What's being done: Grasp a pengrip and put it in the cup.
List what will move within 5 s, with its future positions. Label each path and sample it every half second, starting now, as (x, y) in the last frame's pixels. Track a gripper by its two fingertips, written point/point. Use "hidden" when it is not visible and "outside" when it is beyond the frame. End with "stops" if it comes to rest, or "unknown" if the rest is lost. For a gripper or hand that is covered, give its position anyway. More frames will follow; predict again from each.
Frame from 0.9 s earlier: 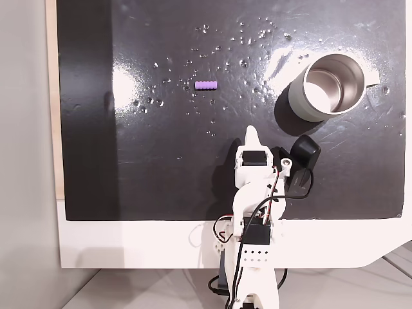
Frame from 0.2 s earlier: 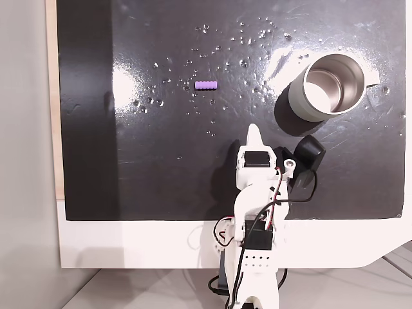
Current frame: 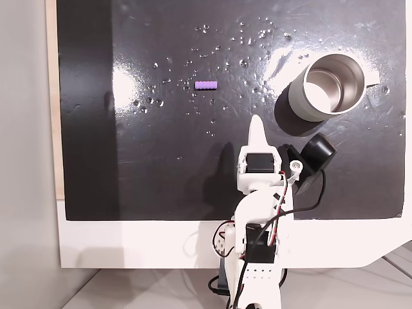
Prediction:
gripper: (257, 121)/(257, 121) (240, 85)/(240, 85) (203, 54)/(203, 54) (205, 40)/(205, 40) (204, 39)/(204, 39) (208, 60)/(208, 60) (207, 78)/(207, 78) (209, 85)/(213, 67) (212, 99)/(218, 75) (206, 97)/(211, 75) (207, 98)/(207, 97)

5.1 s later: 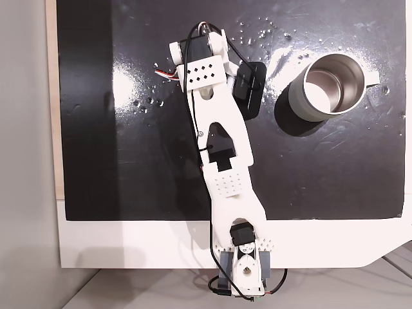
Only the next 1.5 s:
gripper: (206, 96)/(206, 96) (237, 82)/(237, 82) (315, 96)/(315, 96) (328, 91)/(328, 91)

